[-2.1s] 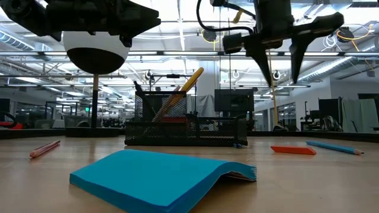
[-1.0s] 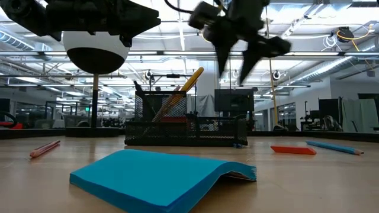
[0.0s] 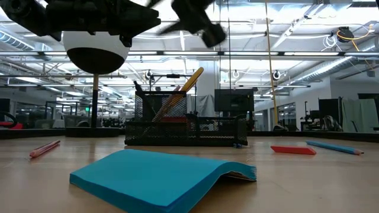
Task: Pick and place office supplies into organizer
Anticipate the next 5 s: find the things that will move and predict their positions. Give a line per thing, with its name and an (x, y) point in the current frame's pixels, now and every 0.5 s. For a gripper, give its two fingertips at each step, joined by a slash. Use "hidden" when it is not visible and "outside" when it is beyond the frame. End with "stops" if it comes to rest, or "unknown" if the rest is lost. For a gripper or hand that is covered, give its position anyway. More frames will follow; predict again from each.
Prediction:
robot's left gripper: (160, 20)/(158, 14) (160, 20)/(158, 13) (160, 20)/(158, 12) (160, 20)/(158, 11) (160, 22)/(159, 14) (159, 31)/(158, 23) stops
robot's right gripper: (146, 18)/(159, 36) (247, 83)/(265, 84) (272, 99)/(292, 98) (303, 114)/(324, 117) (314, 123)/(334, 125) (293, 122)/(309, 125) (274, 115)/(289, 121) (274, 116)/(289, 121) (300, 112)/(318, 114) (310, 119)/(329, 118) (308, 136)/(327, 135)

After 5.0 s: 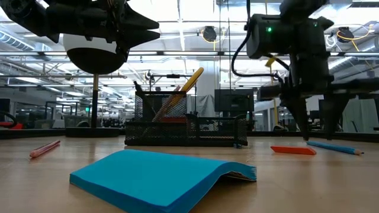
blue pencil: (335, 147) (335, 147) (334, 148) (334, 148) (335, 148) (339, 148) (344, 147) (348, 147) stops
robot's right gripper: (308, 136)/(327, 135) (310, 142)/(329, 141) (309, 143)/(327, 142) (312, 143)/(327, 142) (322, 142)/(325, 142) (324, 142)/(325, 142) (325, 136)/(325, 136) (327, 132)/(327, 132) (332, 123)/(337, 123) (334, 128)/(349, 126) (334, 140)/(350, 140)

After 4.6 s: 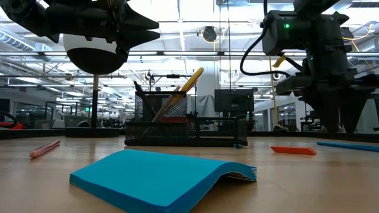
robot's right gripper: (334, 128)/(349, 126) (337, 142)/(353, 141) (338, 144)/(354, 144) (344, 144)/(346, 144) (344, 144)/(345, 144) (345, 142)/(345, 142) (341, 135)/(341, 135) (339, 135)/(340, 135) (331, 134)/(347, 135) (344, 152)/(361, 151) (349, 152)/(357, 152)

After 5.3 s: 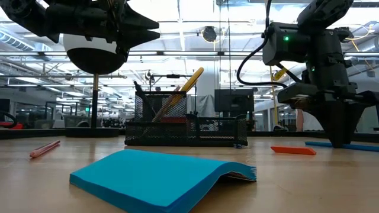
robot's right gripper: (350, 152)/(354, 152) (352, 153)/(354, 152) (354, 153)/(354, 153) (355, 152)/(355, 152) (347, 143)/(347, 143) (338, 137)/(338, 137) (325, 135)/(325, 135) (311, 129)/(315, 131) (297, 116)/(308, 117) (312, 129)/(318, 128) (309, 130)/(315, 129)

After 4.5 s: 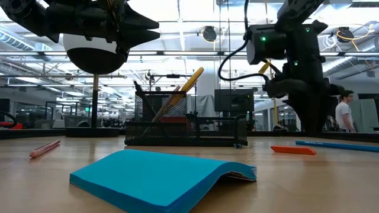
robot's right gripper: (312, 129)/(318, 128) (309, 130)/(315, 129) (305, 130)/(313, 130) (312, 138)/(319, 137) (322, 149)/(329, 149) (328, 155)/(334, 153) (329, 155)/(330, 154) (336, 157)/(336, 157) (329, 151)/(329, 151) (321, 137)/(321, 137) (314, 133)/(314, 133)

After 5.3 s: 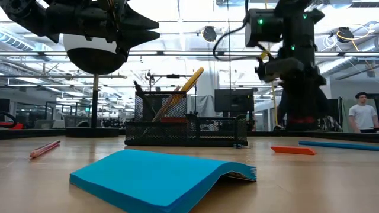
robot's right gripper: (300, 114)/(300, 114) (327, 100)/(327, 101) (327, 101)/(327, 106) (312, 126)/(321, 126) (296, 132)/(306, 132) (306, 145)/(316, 143) (306, 145)/(314, 144) (309, 145)/(311, 145) (310, 145)/(310, 145) (310, 143)/(310, 143) (311, 138)/(311, 138)

